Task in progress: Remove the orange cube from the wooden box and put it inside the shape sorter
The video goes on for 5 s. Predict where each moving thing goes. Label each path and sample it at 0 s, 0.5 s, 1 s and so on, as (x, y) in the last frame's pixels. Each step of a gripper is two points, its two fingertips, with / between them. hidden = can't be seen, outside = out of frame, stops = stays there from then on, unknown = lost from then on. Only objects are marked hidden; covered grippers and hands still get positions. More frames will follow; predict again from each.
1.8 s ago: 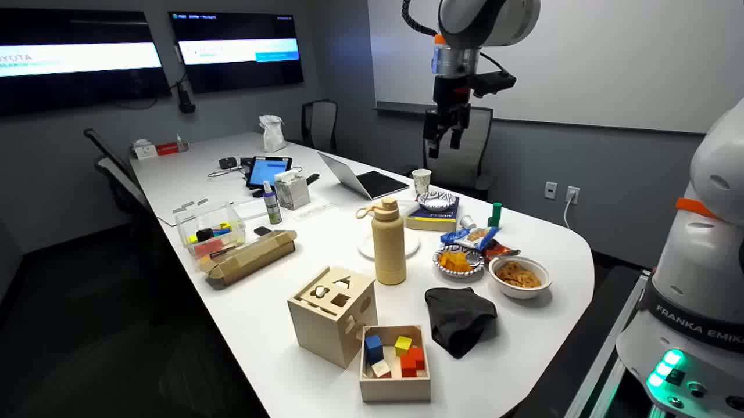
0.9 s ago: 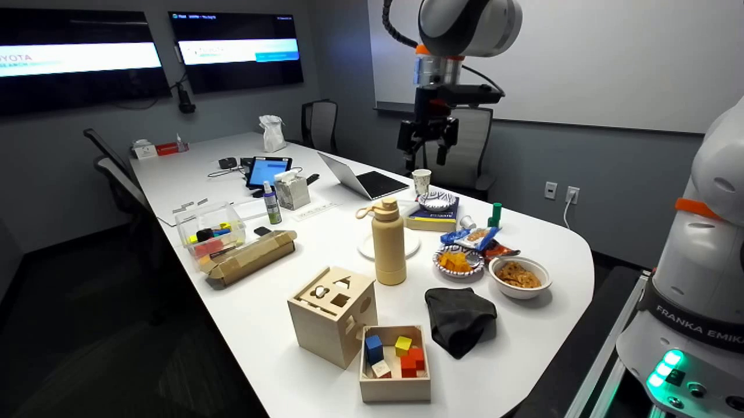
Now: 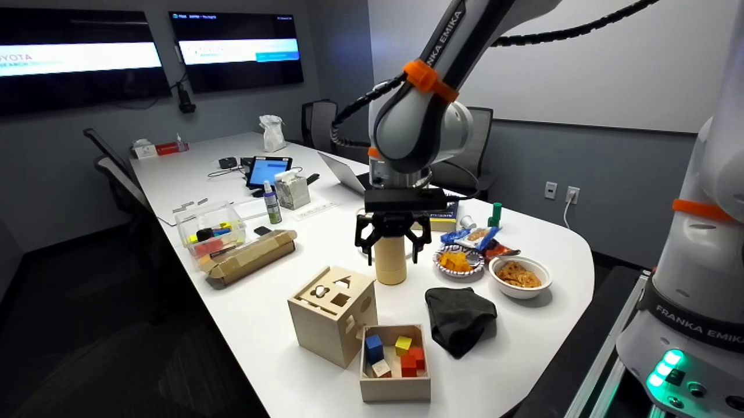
gripper: (413, 260)/(372, 263) (415, 298)/(373, 297) (415, 304)/(374, 303) (422, 320)/(381, 321) (425, 337)/(383, 339) (423, 348)/(380, 351) (422, 356)/(382, 360) (417, 360)/(388, 364) (416, 358)/(384, 361) (413, 360)/(381, 365) (412, 361)/(379, 366)

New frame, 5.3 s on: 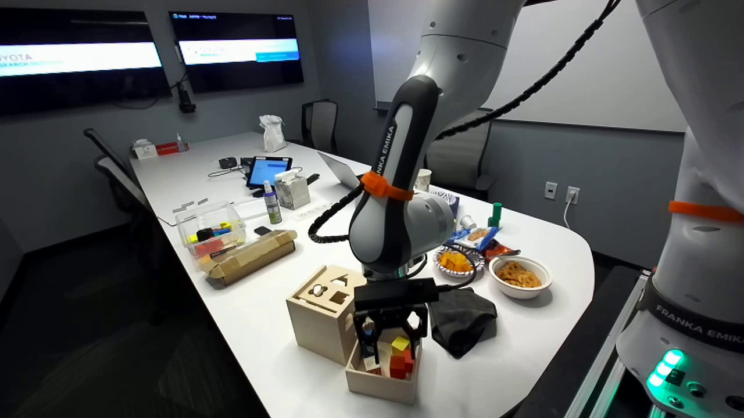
orange rectangular block: (396, 369) (396, 369) (396, 369) (396, 369) (394, 369) (394, 367) (393, 349) (380, 308) (360, 288) (342, 270) (339, 277)
gripper: (412, 356)/(379, 360) (407, 354)/(376, 358) (408, 358)/(379, 363) (406, 363)/(378, 367) (406, 367)/(381, 370) (402, 368)/(386, 370) (404, 348)/(389, 350) (387, 300)/(371, 302) (360, 267)/(344, 268) (350, 268)/(336, 267) (343, 279)/(330, 278)

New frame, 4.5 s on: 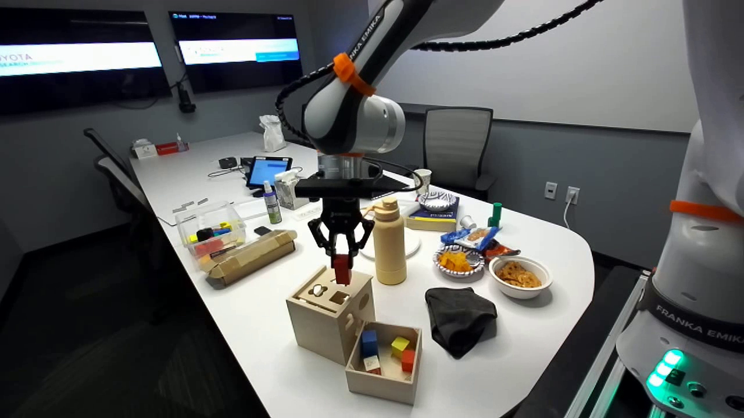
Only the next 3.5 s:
orange rectangular block: (342, 269) (339, 277) (336, 285) (334, 288) (334, 289) hidden hidden hidden
gripper: (351, 267)/(336, 267) (343, 278)/(330, 277) (343, 283)/(330, 282) (342, 285)/(329, 284) (341, 286)/(327, 285) (341, 288)/(328, 285) (350, 295)/(338, 291) (361, 301)/(342, 295)

